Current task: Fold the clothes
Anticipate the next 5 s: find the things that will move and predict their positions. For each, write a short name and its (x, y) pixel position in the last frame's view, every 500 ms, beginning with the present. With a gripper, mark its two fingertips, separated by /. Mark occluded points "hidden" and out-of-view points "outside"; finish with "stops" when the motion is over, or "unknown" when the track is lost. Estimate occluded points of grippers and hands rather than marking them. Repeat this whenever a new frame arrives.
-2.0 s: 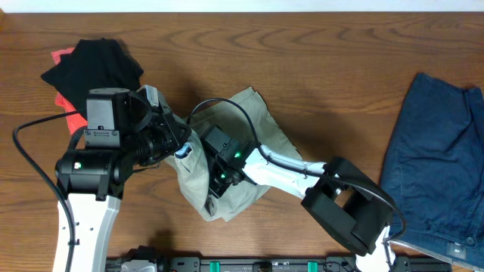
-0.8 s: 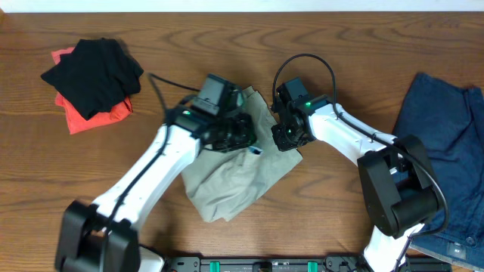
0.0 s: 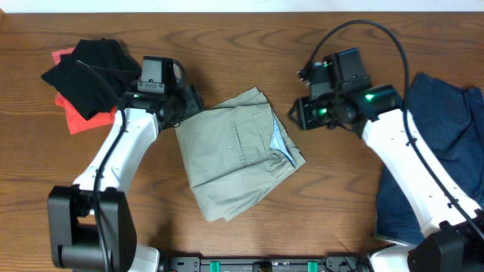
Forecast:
khaki shorts: (236, 153) (235, 156) (258, 159) (262, 159) (263, 160) (239, 157) (100, 57) (80, 74) (76, 77) stops
robot's left gripper: (184, 109)/(202, 101) (180, 139)/(198, 131) (182, 175)/(203, 165) (191, 145)/(220, 135) (225, 156)/(250, 151) (210, 151)/(211, 151) (92, 64)/(93, 64) (39, 92)/(50, 82) (49, 89)/(67, 73) (40, 64)/(62, 47) (141, 105)/(170, 95)
robot's right gripper: (287, 116)/(297, 114) (261, 174)/(273, 170) (286, 129)/(306, 125) (286, 130)/(308, 126) (287, 131)/(309, 127) (288, 134)/(313, 128) (303, 123)/(336, 118) (304, 125)/(336, 120) (304, 126)/(337, 120) (302, 125)/(339, 119) (323, 117)/(360, 119)

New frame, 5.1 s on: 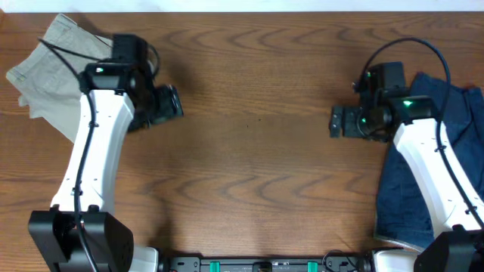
robot's left gripper: (145, 119)/(177, 110) (145, 152)/(179, 145) (133, 174)/(174, 166) (132, 174)/(173, 166) (132, 174)/(173, 166) (132, 175)/(173, 167) (132, 175)/(173, 167) (132, 175)/(173, 167) (132, 175)/(173, 167) (127, 179)/(169, 171) (126, 164)/(164, 157)
robot's right gripper: (330, 124)/(367, 128) (339, 142)/(378, 145) (349, 164)/(389, 165) (348, 170)/(389, 171) (352, 167)/(394, 168) (354, 155)/(399, 149) (348, 151)/(392, 144) (343, 156)/(385, 147) stops

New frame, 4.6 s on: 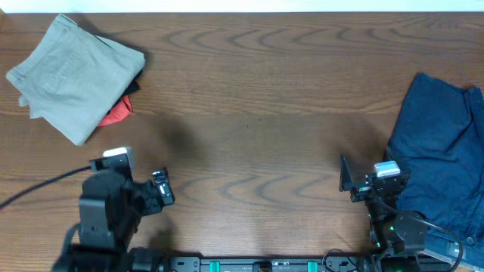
robot's left gripper: (123, 177)/(166, 169) (123, 159)/(161, 151) (118, 158)/(156, 150) stops

